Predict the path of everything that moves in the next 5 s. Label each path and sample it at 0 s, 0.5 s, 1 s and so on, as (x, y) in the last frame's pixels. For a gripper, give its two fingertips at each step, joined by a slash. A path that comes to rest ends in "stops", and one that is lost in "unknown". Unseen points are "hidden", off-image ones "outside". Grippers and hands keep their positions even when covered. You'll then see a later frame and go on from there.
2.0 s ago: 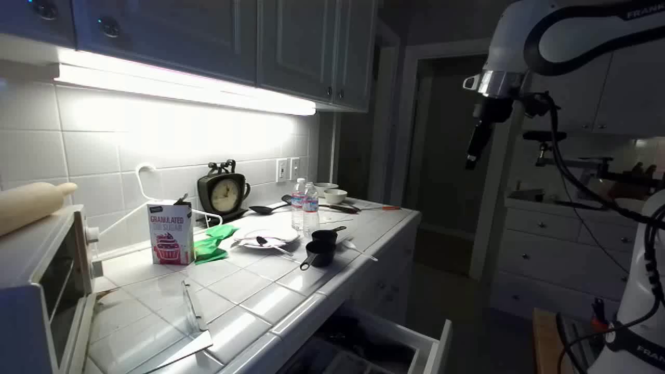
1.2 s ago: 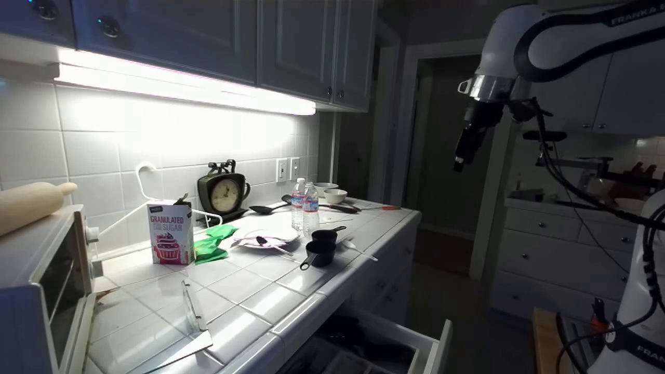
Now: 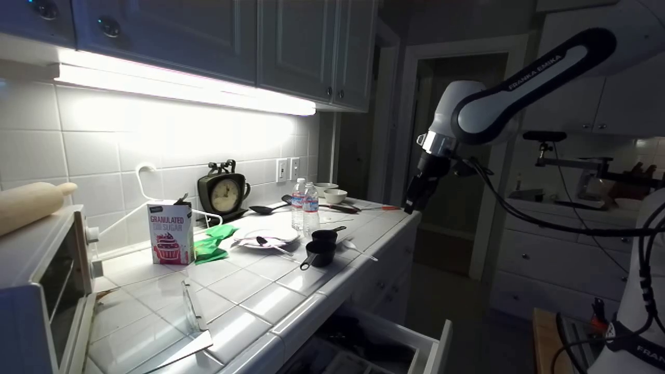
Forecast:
gripper: (420, 207)/(408, 212) (415, 213)/(403, 217) (415, 216)/(401, 220) (405, 226)/(390, 231) (393, 234)/(378, 240) (384, 243)/(368, 249) (384, 248)/(367, 254) (386, 254)/(369, 261) (384, 258)/(369, 265) stops

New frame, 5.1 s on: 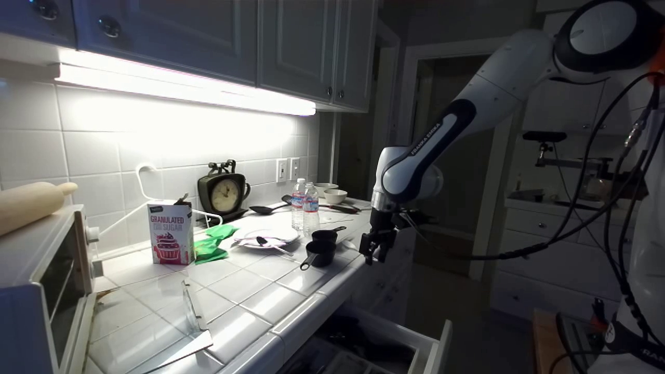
white plastic spoon: (359, 250) (359, 250) (359, 250) (361, 245) (364, 235) (363, 229) (354, 231) (346, 231) stops
gripper: (381, 261)/(368, 265) (377, 260)/(369, 263) (377, 261)/(373, 262) (375, 254)/(371, 255) (380, 236)/(377, 237) (388, 237)/(385, 238) (379, 238)/(378, 239) (372, 234)/(372, 236) stops

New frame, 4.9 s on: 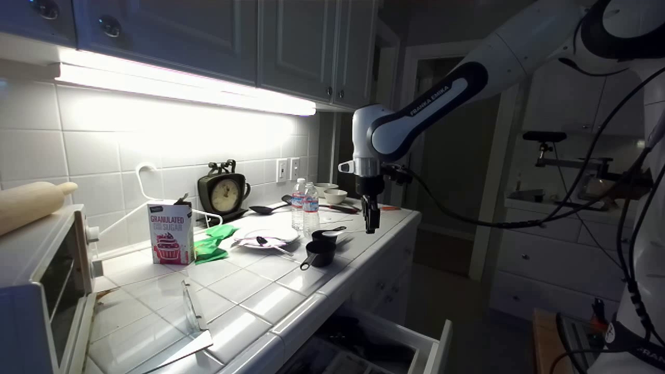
white plastic spoon: (344, 232) (337, 231) (334, 231) (332, 231) (330, 234) stops
gripper: (370, 232)/(371, 234) (360, 228)/(362, 230) (352, 224)/(355, 227) (348, 220)/(352, 222) (346, 218)/(350, 221) (342, 220)/(346, 222) (335, 220)/(339, 222) (332, 219)/(337, 221) (332, 220)/(336, 222) stops

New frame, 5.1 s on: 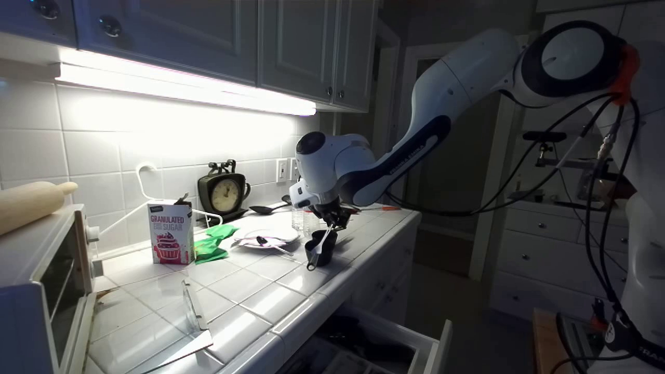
white plastic spoon: (326, 237) (326, 238) (325, 239) (324, 240) (324, 240) (324, 240) (322, 239) (320, 235) (322, 230) (324, 225) (327, 220)
gripper: (330, 224)/(335, 226) (332, 226)/(337, 228) (334, 228)/(338, 230) (333, 228)/(337, 230) (333, 228)/(337, 230) (334, 229)/(338, 231) (335, 228)/(339, 230) (336, 224)/(339, 226) (336, 219)/(340, 222) (339, 214)/(343, 216) (346, 210)/(349, 212)

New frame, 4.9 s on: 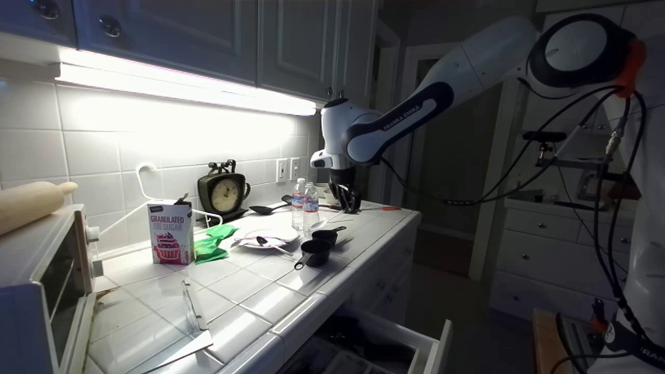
white plastic spoon: (326, 220) (333, 216) (340, 213) (340, 211) (338, 210) (333, 209) (330, 209) stops
gripper: (345, 211)/(348, 213) (350, 208)/(353, 210) (354, 204)/(358, 206) (353, 199)/(357, 201) (348, 196)/(352, 198) (343, 193)/(347, 195) (340, 191)/(344, 193) (337, 189)/(341, 191) stops

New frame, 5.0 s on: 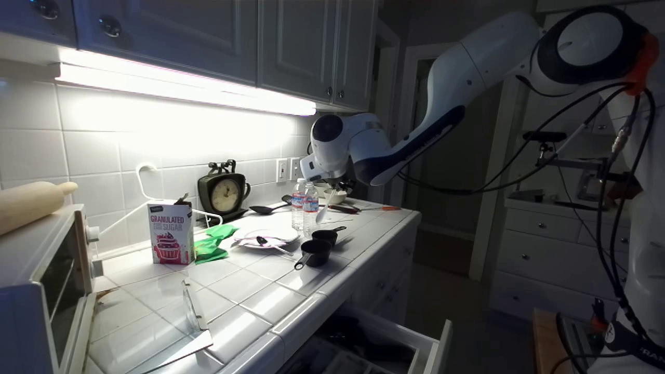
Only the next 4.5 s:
white plastic spoon: (325, 210) (324, 218) (325, 226) (326, 228) (327, 233) (327, 235) (327, 237) stops
gripper: (334, 187)/(338, 189) (331, 197)/(336, 199) (332, 205)/(336, 207) (333, 208)/(337, 210) (332, 211)/(337, 213) (332, 216)/(336, 218) (331, 219)/(336, 221) (331, 221)/(336, 222) stops

